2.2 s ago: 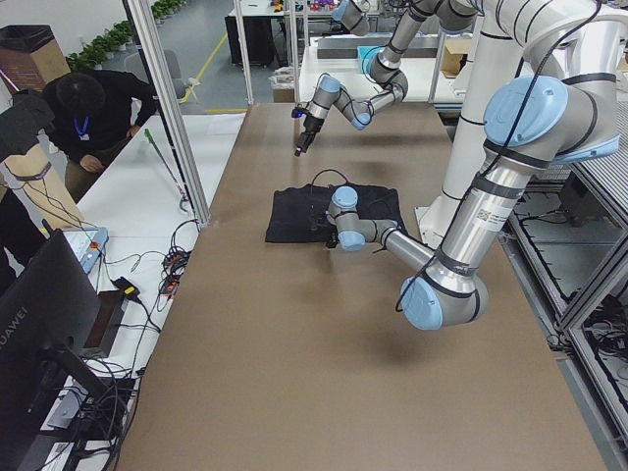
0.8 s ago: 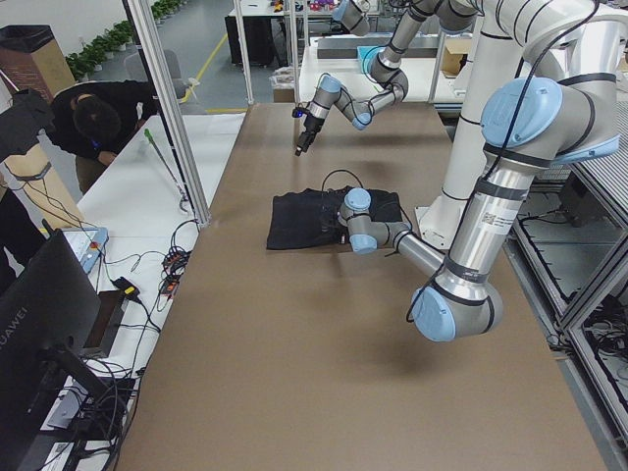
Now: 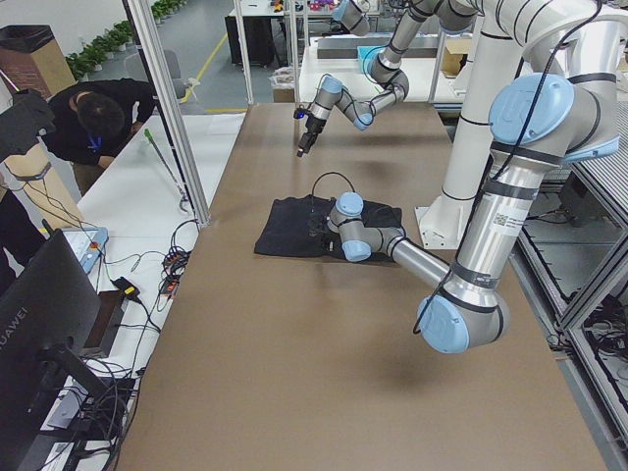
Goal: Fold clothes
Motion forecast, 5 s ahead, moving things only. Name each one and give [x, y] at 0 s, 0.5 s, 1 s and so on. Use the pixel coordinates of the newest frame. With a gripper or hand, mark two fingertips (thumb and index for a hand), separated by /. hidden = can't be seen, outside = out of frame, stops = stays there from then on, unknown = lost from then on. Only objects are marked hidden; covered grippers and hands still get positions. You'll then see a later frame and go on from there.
left gripper: [298, 157]/[306, 153] [304, 162]/[313, 158] [307, 164]/[317, 162] [308, 165]/[319, 164] [309, 165]/[319, 164] [309, 165]/[320, 164] [310, 165]/[321, 164] [326, 174]/[336, 173] [346, 187]/[357, 186] [367, 199]/[377, 198] [371, 202]/[379, 201]
right gripper: [327, 251]/[332, 249] [335, 248]/[342, 246] [374, 261]/[382, 257] [397, 268]/[407, 264] [402, 268]/[411, 264] [402, 266]/[410, 263] stops
hand on the left: [110, 159]/[112, 164] [110, 159]/[112, 164] [111, 159]/[113, 164] [111, 159]/[112, 164] [100, 157]/[101, 162] [84, 154]/[83, 159] [67, 151]/[65, 156] [63, 150]/[61, 156] [64, 151]/[62, 156] stops
hand on the right: [134, 126]/[135, 132] [133, 126]/[135, 132] [133, 126]/[135, 132] [133, 126]/[135, 132] [138, 126]/[140, 132] [145, 126]/[147, 134] [151, 126]/[154, 135] [152, 128]/[154, 137] [151, 129]/[151, 139] stops

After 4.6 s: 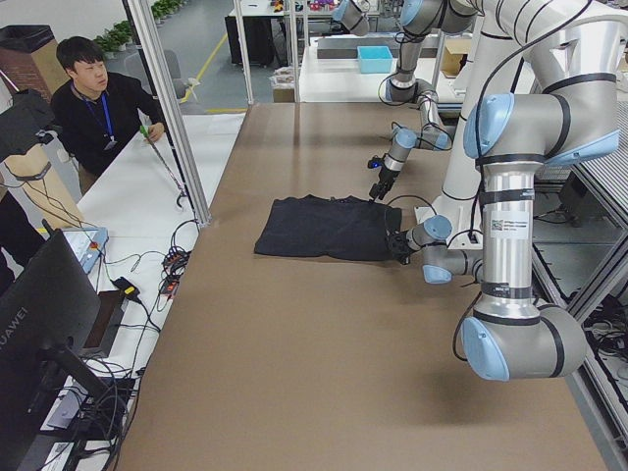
black T-shirt: [330, 229] [330, 229] [330, 229] [330, 228] [333, 225] [335, 222] [333, 220] [326, 220] [319, 221] [310, 221] [305, 220]
left gripper: [370, 201]/[380, 200] [371, 202]/[379, 202] [372, 203]/[378, 203] [373, 203]/[378, 203] [376, 194]/[380, 194] [378, 184]/[382, 184] [371, 179]/[375, 179] [352, 177]/[356, 177] [333, 175]/[337, 175] [308, 184]/[312, 184] [293, 187]/[297, 187]
right gripper: [401, 263]/[406, 261] [401, 263]/[406, 261] [401, 263]/[406, 261] [402, 261]/[406, 259] [403, 246]/[407, 244] [404, 231]/[409, 229] [390, 220]/[394, 218] [359, 214]/[363, 213] [328, 209]/[331, 209] [296, 218]/[300, 218] [278, 220]/[282, 220]
hand on the left: [65, 151]/[63, 157] [69, 149]/[66, 156] [73, 148]/[69, 154] [76, 145]/[71, 152] [69, 139]/[64, 145] [62, 132]/[57, 137] [57, 129]/[52, 134] [54, 130]/[49, 135] [51, 132]/[46, 136] stops

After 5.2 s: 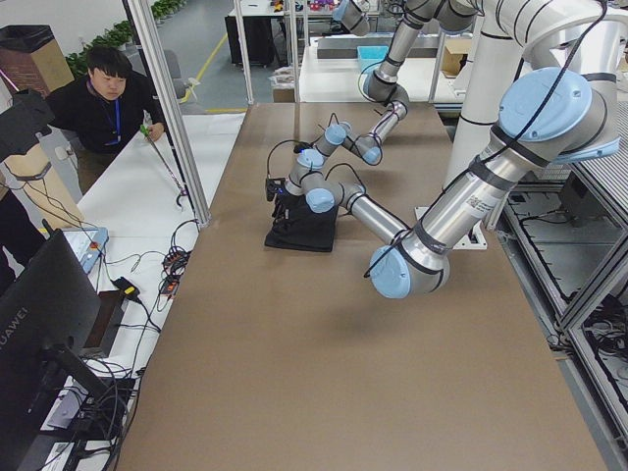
left gripper: [289, 187]/[294, 187] [306, 190]/[312, 190] [322, 193]/[329, 193] [324, 193]/[330, 193] [319, 192]/[324, 193] [309, 189]/[314, 191] [297, 186]/[302, 188] [285, 181]/[290, 183] [272, 176]/[277, 178] [279, 147]/[285, 147] [289, 118]/[295, 117]
right gripper: [274, 219]/[279, 220] [270, 222]/[276, 222] [266, 225]/[273, 224] [265, 230]/[273, 229] [265, 233]/[272, 232] [266, 233]/[271, 233] [266, 233]/[270, 233] [265, 232]/[270, 232] [264, 232]/[269, 232] [236, 275]/[241, 277] [207, 321]/[213, 325]
hand on the left: [46, 132]/[42, 137] [58, 140]/[54, 145] [71, 148]/[67, 153] [107, 137]/[108, 143] [132, 127]/[137, 136] stops

